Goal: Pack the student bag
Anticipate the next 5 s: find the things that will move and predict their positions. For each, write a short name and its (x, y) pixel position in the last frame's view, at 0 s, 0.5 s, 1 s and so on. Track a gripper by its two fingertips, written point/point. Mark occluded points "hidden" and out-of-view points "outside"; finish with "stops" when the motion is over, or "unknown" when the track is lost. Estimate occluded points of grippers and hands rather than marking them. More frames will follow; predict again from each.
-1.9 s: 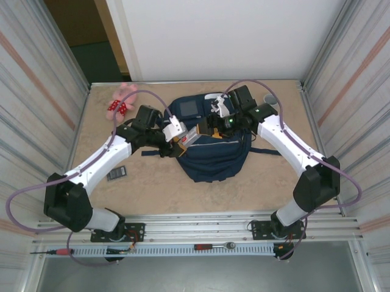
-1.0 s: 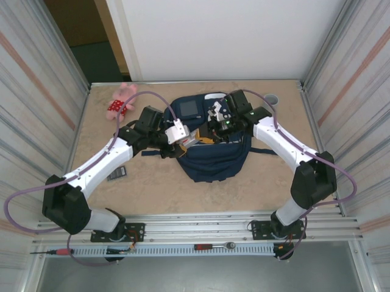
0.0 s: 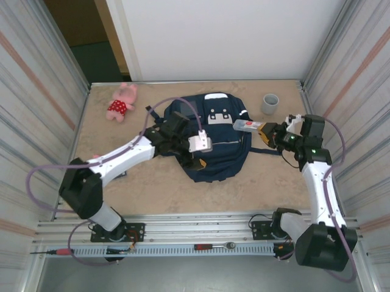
clear plastic case with red label: (249, 127) (250, 132) (249, 134) (249, 134) (251, 133) (250, 136) (234, 136) (220, 130) (216, 123) hidden hidden
left gripper: (204, 166)/(203, 153) (213, 166)/(211, 154) (218, 167)/(216, 157) (218, 161)/(218, 157) (217, 151)/(216, 148) (213, 126)/(212, 123) (211, 113)/(210, 110) (211, 108)/(209, 105) (211, 106)/(209, 103) (211, 109)/(209, 106) (212, 117)/(210, 114)
right gripper: (259, 126)/(260, 131) (261, 132)/(260, 138) (261, 133)/(260, 139) (261, 133)/(260, 139) (263, 133)/(261, 138) (261, 138)/(258, 143) (242, 139)/(239, 143) (225, 132)/(221, 136) (215, 122)/(210, 125) (215, 121)/(210, 125) (233, 127)/(228, 131)

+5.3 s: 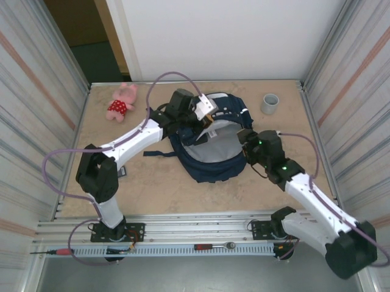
left gripper: (212, 122)/(210, 119) (217, 159)/(216, 156) (179, 124)/(177, 119) (175, 132)/(172, 123) (171, 140)/(167, 127) (170, 141)/(166, 128) (169, 142)/(165, 128) (169, 145)/(165, 130) (170, 138)/(169, 127) (175, 144)/(176, 131) (179, 141)/(179, 130)
right gripper: (243, 130)/(238, 134) (248, 138)/(244, 145) (198, 155)/(201, 161) (202, 156)/(206, 162) (205, 157)/(212, 163) (206, 167)/(211, 160) (204, 165)/(208, 158) (204, 156)/(207, 153) (213, 151)/(214, 148) (214, 148)/(212, 143) (215, 146)/(213, 141)

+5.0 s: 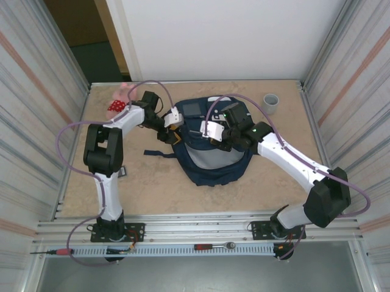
navy blue backpack: (211, 139) (212, 139) (212, 139) (212, 139) (213, 140) (211, 139) (199, 136) (197, 134) stops
left gripper: (179, 141)/(179, 130) (179, 140)/(179, 133) (179, 141)/(177, 136) (178, 147)/(177, 142) (180, 150)/(179, 145) (186, 161)/(185, 157) (194, 175)/(193, 170) (190, 168)/(190, 157) (190, 167)/(191, 158) (195, 153)/(194, 150) (198, 148)/(197, 144)
right gripper: (215, 146)/(213, 141) (215, 146)/(212, 141) (214, 149)/(211, 143) (208, 147)/(210, 153) (206, 156)/(217, 168) (210, 154)/(217, 164) (214, 148)/(219, 158) (219, 140)/(224, 148) (219, 138)/(224, 145) (216, 147)/(219, 154) (202, 155)/(204, 162)

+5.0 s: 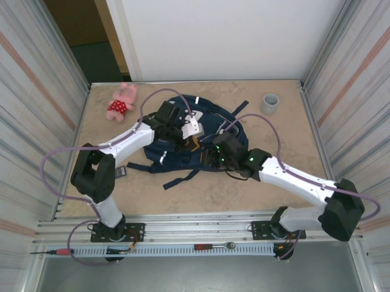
left gripper: (198, 148)/(197, 144) (198, 148)/(197, 144) (198, 146)/(197, 142) (199, 146)/(198, 142) (199, 145)/(200, 141) (199, 144)/(203, 141) (201, 144)/(205, 142) (201, 145)/(205, 143) (199, 148)/(199, 144) (196, 152)/(195, 147) (194, 155)/(194, 145)
right gripper: (202, 155)/(204, 162) (200, 150)/(202, 156) (202, 149)/(204, 155) (203, 148)/(205, 154) (202, 146)/(204, 152) (204, 146)/(206, 152) (212, 146)/(214, 152) (222, 146)/(223, 152) (233, 152)/(234, 156) (230, 157)/(230, 162) (225, 157)/(227, 163)

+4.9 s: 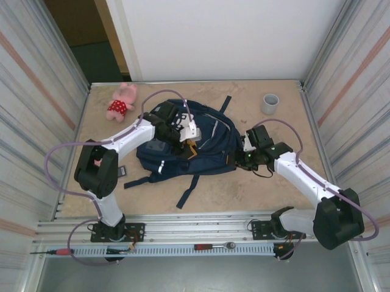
navy blue backpack: (188, 140) (193, 140) (197, 140) stops
left gripper: (195, 156)/(195, 145) (190, 151)/(190, 143) (186, 146)/(185, 140) (185, 149)/(185, 142) (192, 163)/(191, 152) (193, 170)/(193, 158) (192, 166)/(193, 157) (193, 154)/(194, 148) (195, 145)/(194, 141) (195, 145)/(194, 141) (191, 146)/(186, 133)
right gripper: (227, 157)/(229, 162) (218, 159)/(223, 165) (209, 161)/(217, 169) (206, 158)/(217, 167) (214, 148)/(226, 157) (219, 147)/(231, 157) (218, 152)/(228, 161) (211, 155)/(216, 162) (206, 157)/(208, 162) (214, 154)/(215, 159) (214, 156)/(215, 161)

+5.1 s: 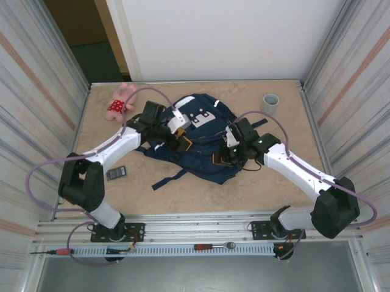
left gripper: (190, 146)/(184, 131) (183, 145)/(181, 141) (181, 128)/(169, 143) (181, 145)/(171, 158) (179, 147)/(173, 154) (175, 145)/(167, 154) (187, 147)/(175, 162) (180, 148)/(173, 156) (183, 151)/(179, 149) (194, 160)/(192, 153) (199, 157)/(199, 152)
right gripper: (213, 157)/(214, 162) (196, 165)/(199, 169) (186, 160)/(188, 164) (185, 159)/(187, 164) (191, 159)/(193, 163) (200, 156)/(202, 162) (197, 158)/(199, 163) (204, 155)/(206, 161) (208, 155)/(209, 160) (208, 151)/(209, 158) (211, 148)/(213, 155)

